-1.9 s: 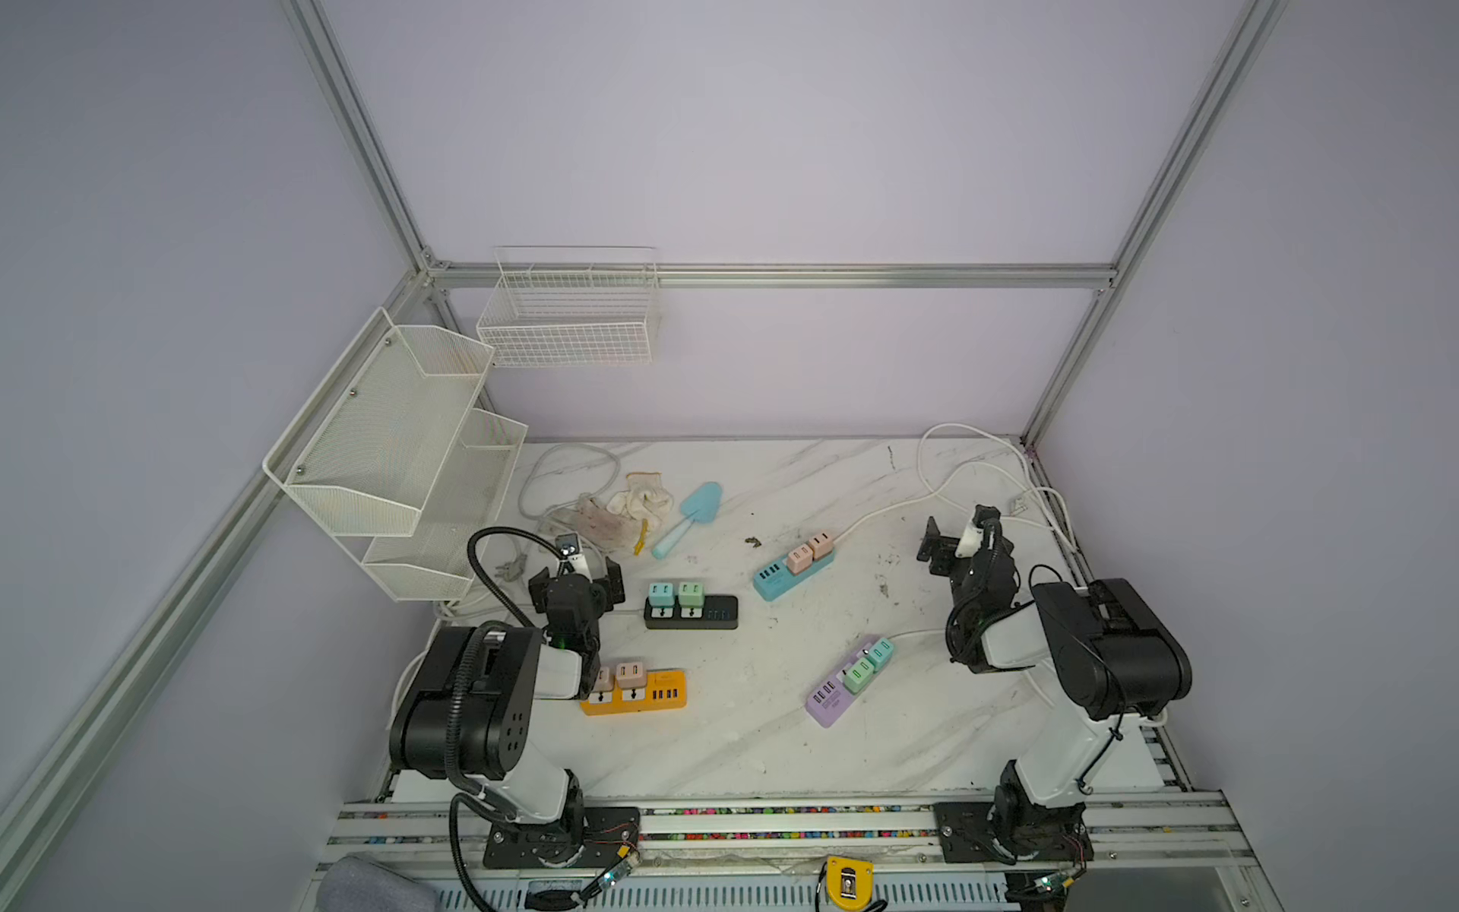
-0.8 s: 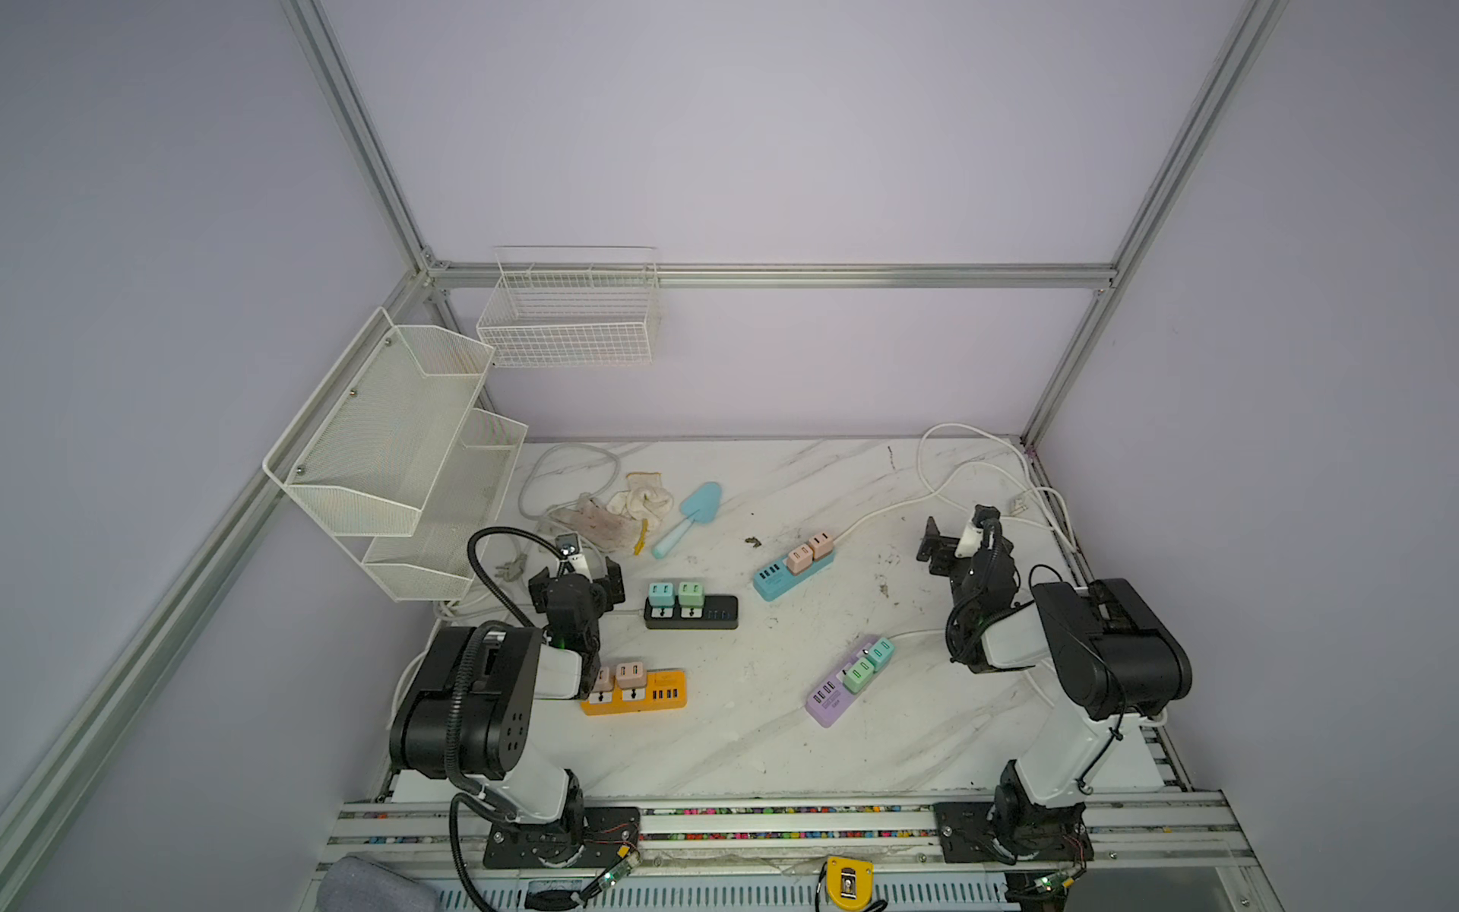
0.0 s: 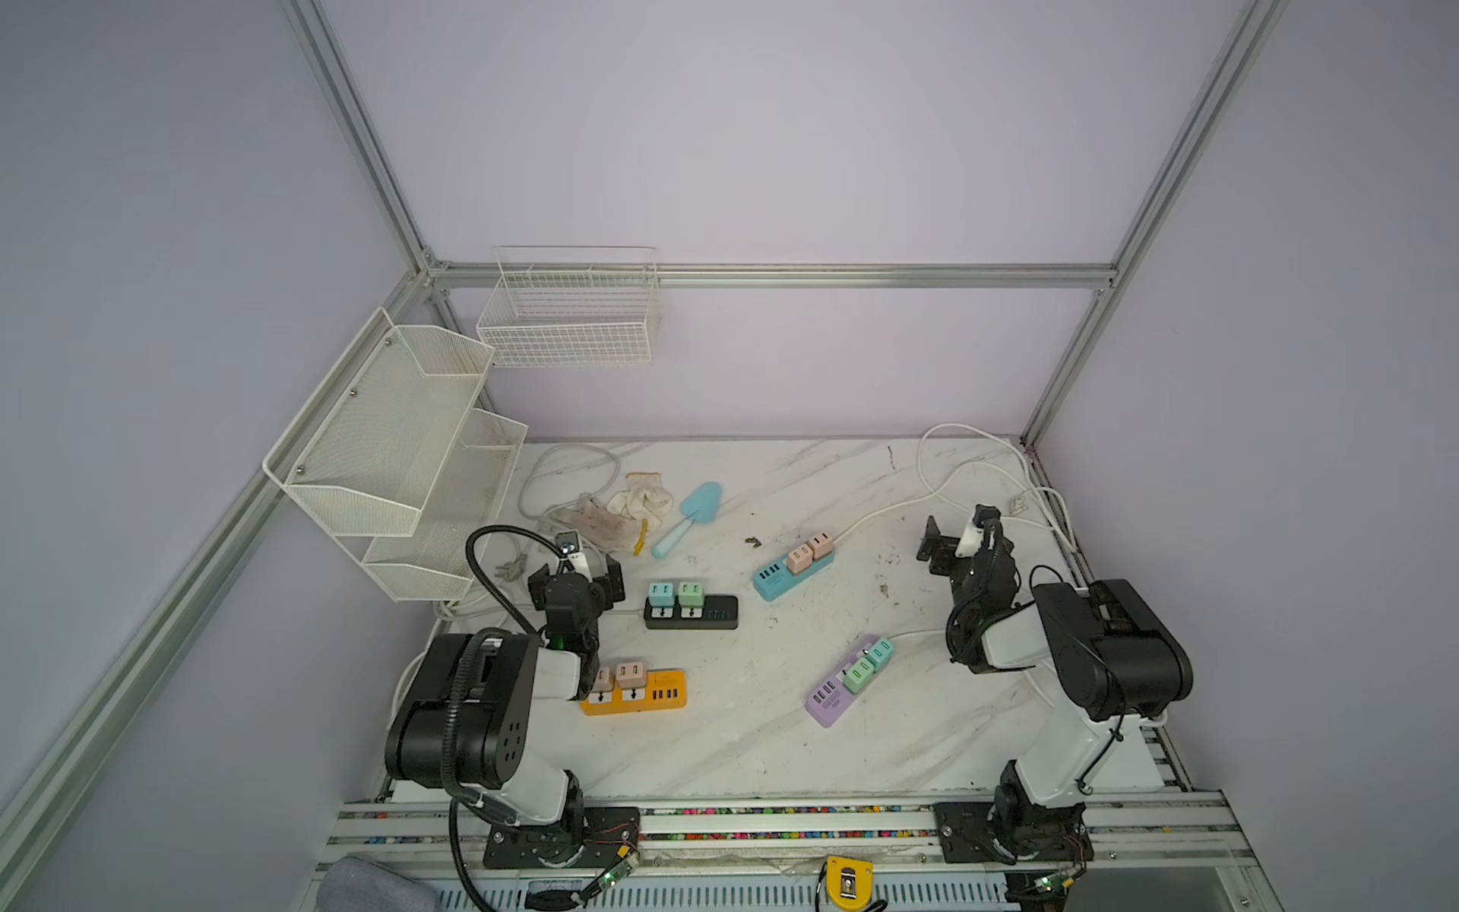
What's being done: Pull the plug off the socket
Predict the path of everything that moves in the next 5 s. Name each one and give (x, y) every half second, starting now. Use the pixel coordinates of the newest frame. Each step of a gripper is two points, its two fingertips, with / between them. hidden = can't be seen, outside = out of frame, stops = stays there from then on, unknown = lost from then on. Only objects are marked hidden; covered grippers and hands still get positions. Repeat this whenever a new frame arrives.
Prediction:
robot's left gripper: (550, 565)/(607, 557) (543, 545)/(604, 537) (542, 551)/(598, 532) (591, 568)/(639, 552) (679, 626)/(723, 629) (745, 681)/(792, 705) (802, 695)/(853, 732) (781, 695)/(839, 722) (779, 688)/(832, 706) (786, 641)/(830, 648) (790, 684)/(832, 683)
robot's right gripper: (929, 519)/(982, 524) (941, 494)/(996, 502) (952, 469)/(995, 494) (923, 492)/(962, 517) (871, 549)/(914, 568) (872, 588)/(918, 608) (877, 589)/(924, 610) (891, 582)/(937, 607) (891, 574)/(938, 598) stops

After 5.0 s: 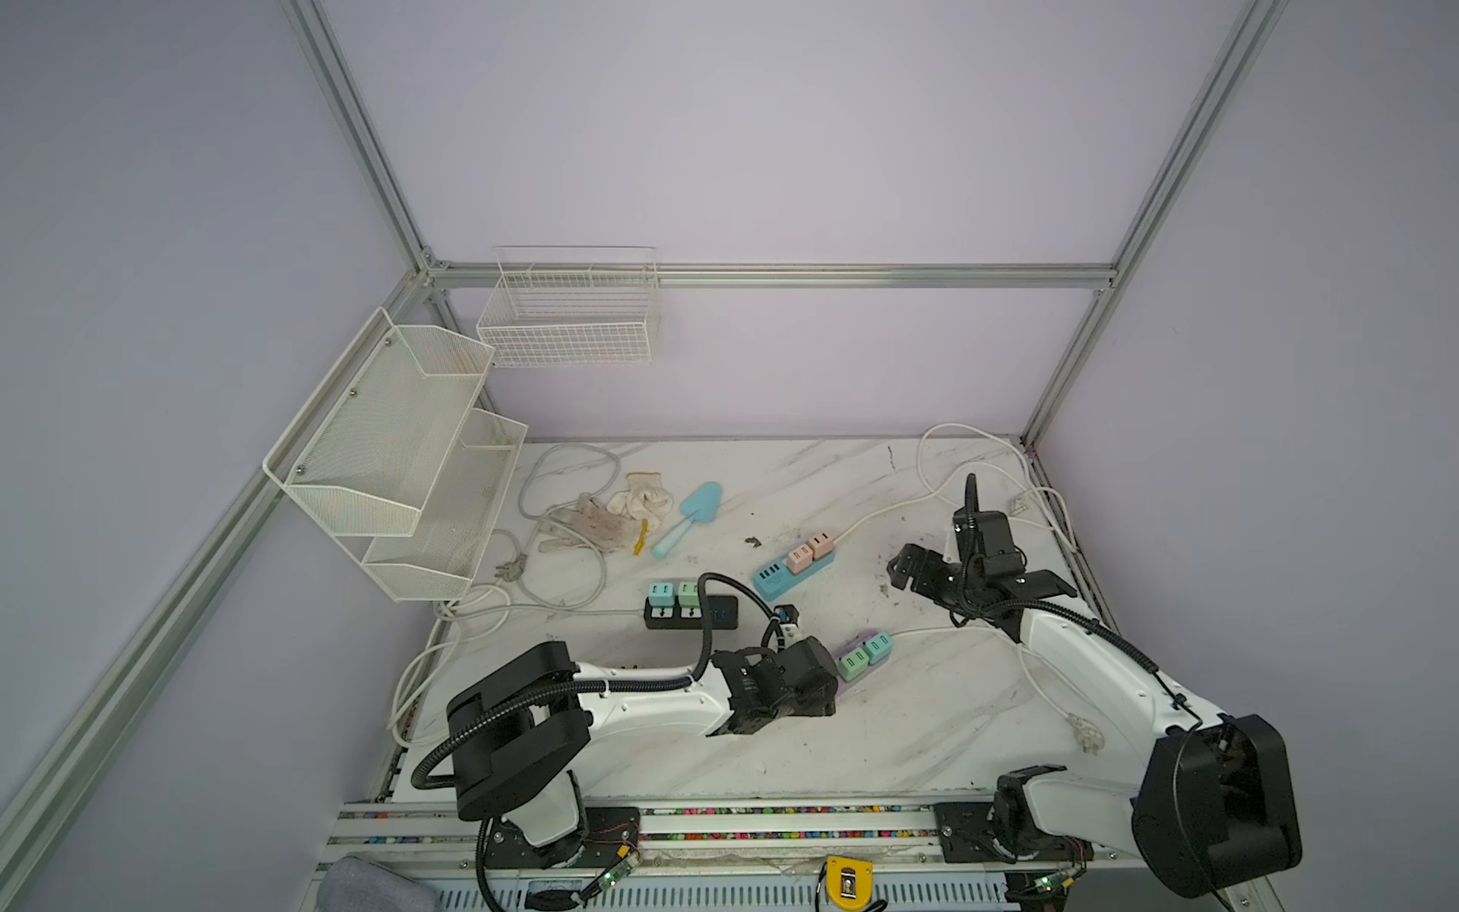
purple power strip: (846, 673) (846, 673) (846, 658) (841, 633) (837, 611) stops
green cube plug: (855, 663) (855, 663) (855, 649) (846, 624) (842, 605) (841, 596) (838, 596) (837, 597) (837, 597) (837, 597) hidden
teal cube plug: (878, 648) (878, 648) (879, 636) (875, 618) (871, 604) stops
robot's left gripper: (790, 684)/(832, 683) (808, 708)/(838, 705) (823, 707)/(847, 704) (809, 661)/(828, 657) (799, 628)/(815, 625) (804, 611)/(819, 608) (787, 591)/(801, 586) (784, 594)/(802, 585) (767, 601)/(785, 590) (764, 607)/(782, 597) (769, 613)/(787, 602)
robot's right gripper: (889, 566)/(936, 587) (887, 567)/(934, 588) (881, 576)/(928, 596) (895, 576)/(938, 602) (895, 575)/(931, 600) (893, 585)/(926, 606) (881, 607)/(913, 629) (844, 564)/(884, 574) (807, 584)/(850, 577) (813, 596)/(849, 585) (820, 597)/(844, 589)

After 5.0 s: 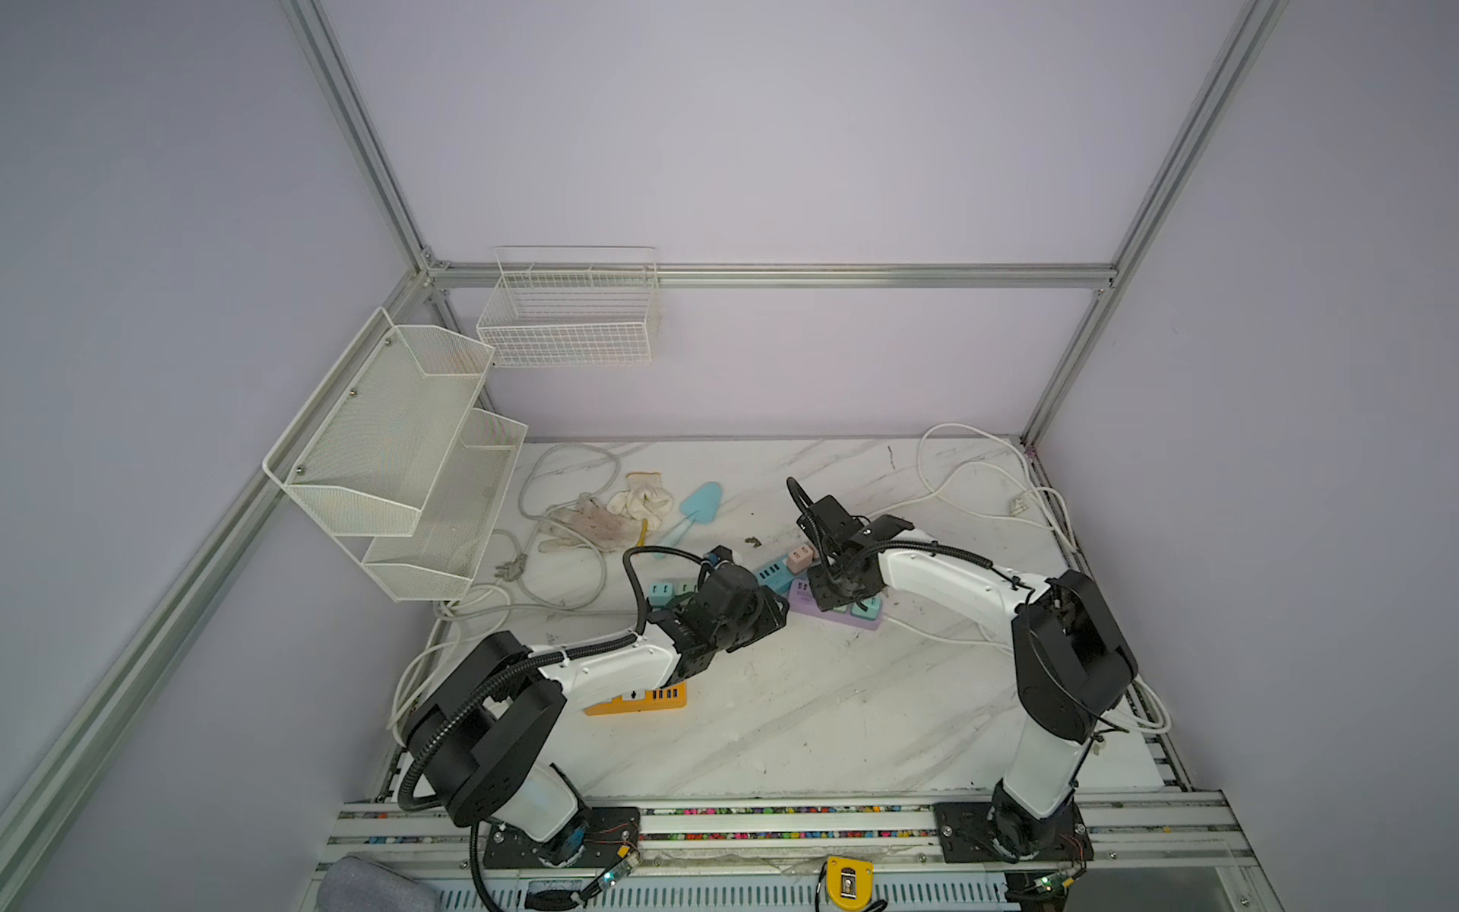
robot's left gripper: (770, 613)/(788, 603) (779, 625)/(797, 615) (793, 617)/(811, 606) (795, 611)/(812, 599) (794, 608)/(809, 597) (796, 604)/(810, 593) (795, 599)/(809, 587) (797, 598)/(811, 587) (807, 597)/(822, 584) stops

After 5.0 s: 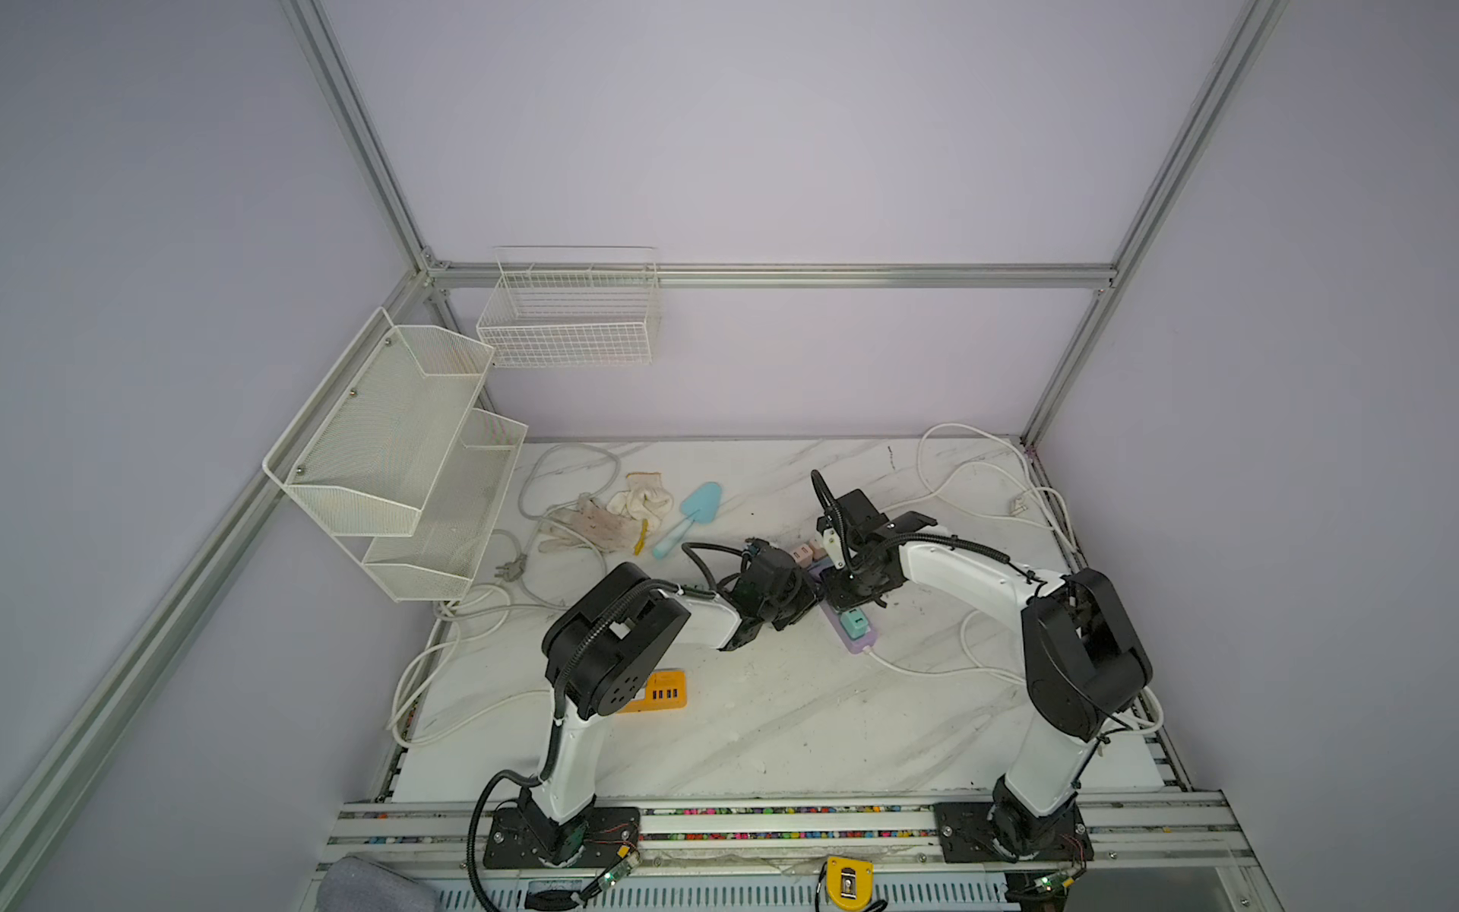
green cube plug: hidden hidden hidden hidden hidden hidden (884, 534) (895, 544) (907, 566) (907, 575) (906, 584)
robot's left gripper: (816, 599)/(828, 589) (818, 601)/(827, 593) (818, 603)/(827, 595) (817, 604)/(827, 595) (818, 605)/(827, 596) (818, 605)/(827, 596) (817, 607)/(828, 599) (811, 591)/(824, 583) (789, 605)/(808, 599) stops
robot's right gripper: (829, 600)/(843, 595) (831, 600)/(845, 595) (832, 600)/(846, 595) (832, 600)/(846, 595) (834, 600)/(848, 594) (845, 571)/(860, 567) (872, 532)/(887, 531) (888, 539)/(900, 542) (903, 562)/(912, 568) (903, 570)/(911, 577) (903, 578)/(910, 586)

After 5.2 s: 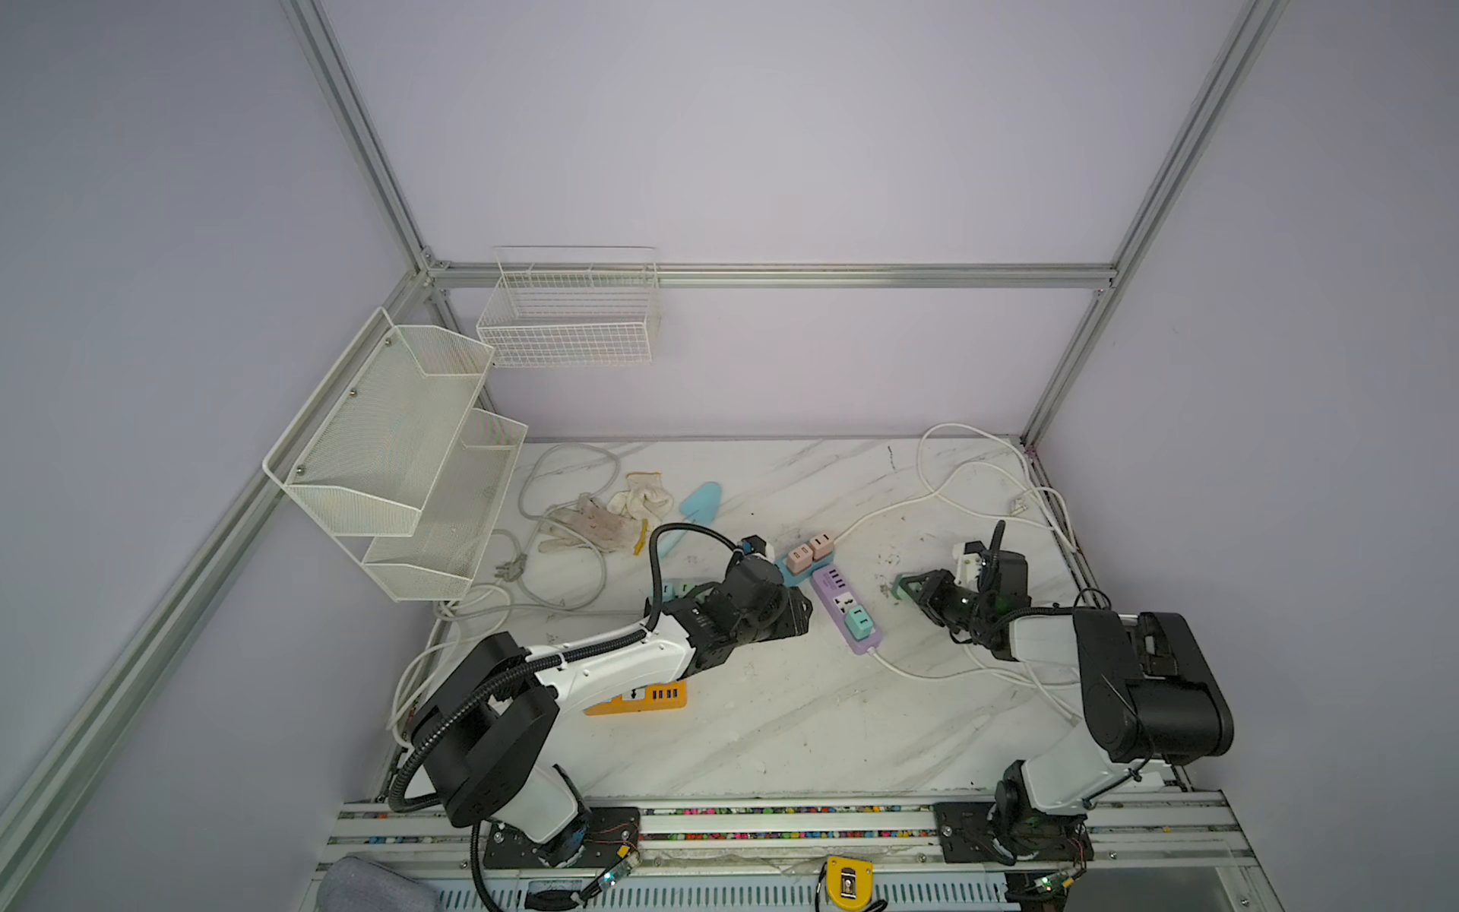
robot's left gripper: (782, 611)/(812, 606) (786, 609)/(818, 603) (794, 600)/(827, 589) (805, 600)/(838, 589) (819, 600)/(848, 592) (811, 613)/(838, 606) (815, 610)/(839, 603) (818, 609)/(841, 602) (820, 610)/(841, 601) (825, 609)/(844, 600) (833, 608)/(846, 602)
robot's right gripper: (902, 582)/(909, 591) (903, 575)/(916, 590) (911, 567)/(935, 587) (883, 574)/(916, 586) (850, 612)/(889, 616) (841, 617)/(880, 616) (845, 614)/(877, 614) (846, 621)/(870, 622) stops

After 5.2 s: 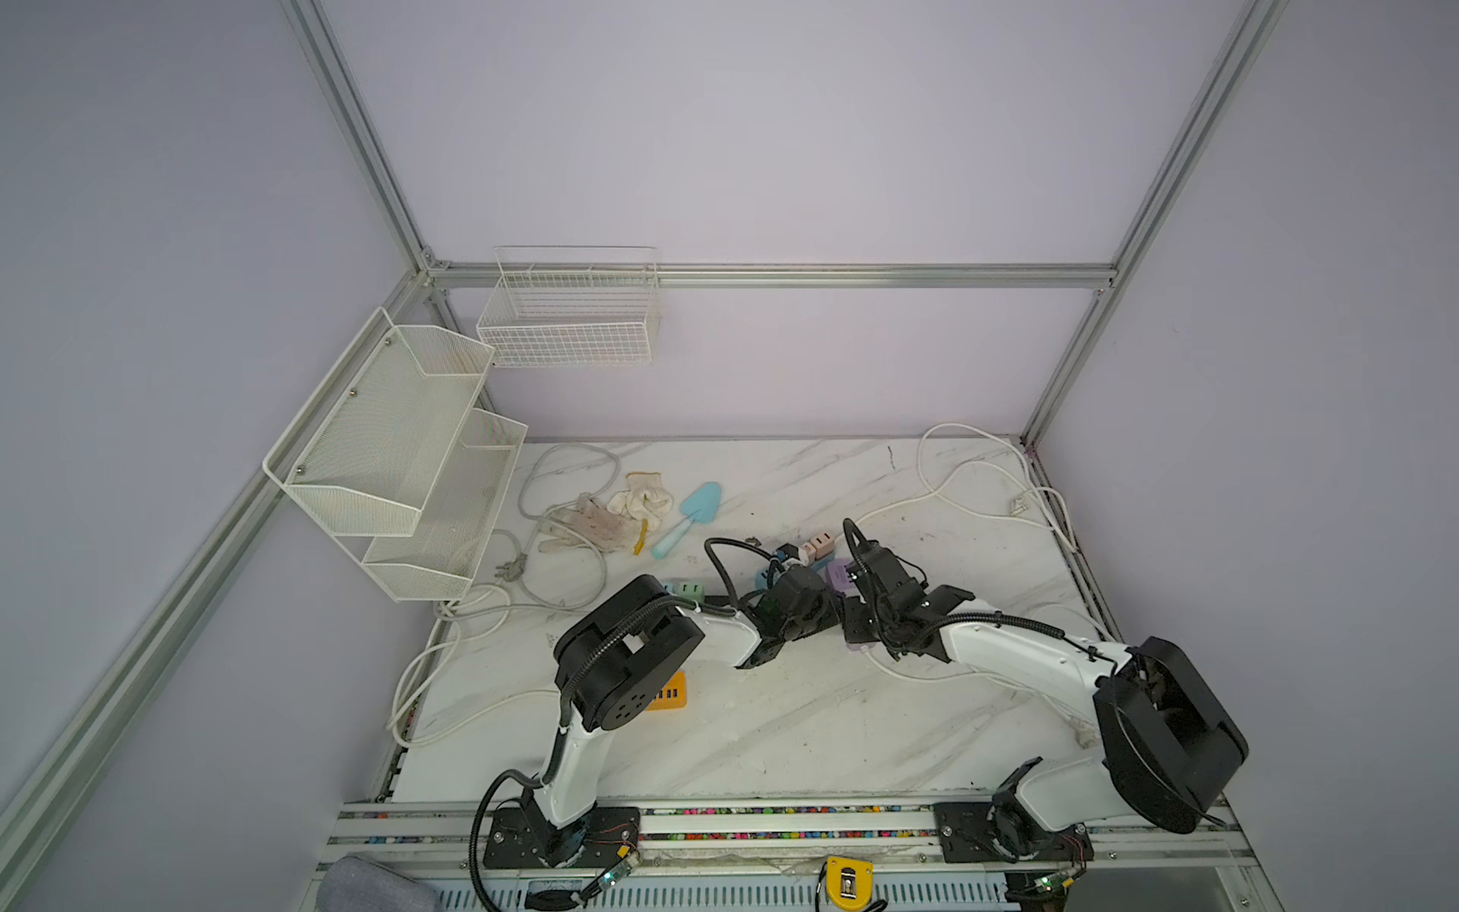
teal cube plug: hidden hidden hidden hidden hidden hidden hidden (900, 584) (921, 572) (937, 574) (948, 575)
robot's left gripper: (835, 608)/(847, 603) (836, 608)/(847, 603) (837, 608)/(849, 603) (838, 608)/(849, 603) (842, 608)/(850, 604) (842, 608)/(851, 604) (841, 609)/(850, 605) (840, 614)/(851, 609) (835, 615)/(850, 611) (812, 617)/(829, 612) (796, 615)/(816, 610)
robot's right gripper: (844, 618)/(860, 617) (845, 619)/(861, 618) (847, 621)/(862, 619) (847, 620)/(863, 618) (849, 621)/(864, 619) (850, 620)/(866, 618) (849, 599)/(865, 598) (885, 583)/(900, 585) (915, 566)/(928, 572) (937, 562)/(947, 570) (946, 560)/(954, 570)

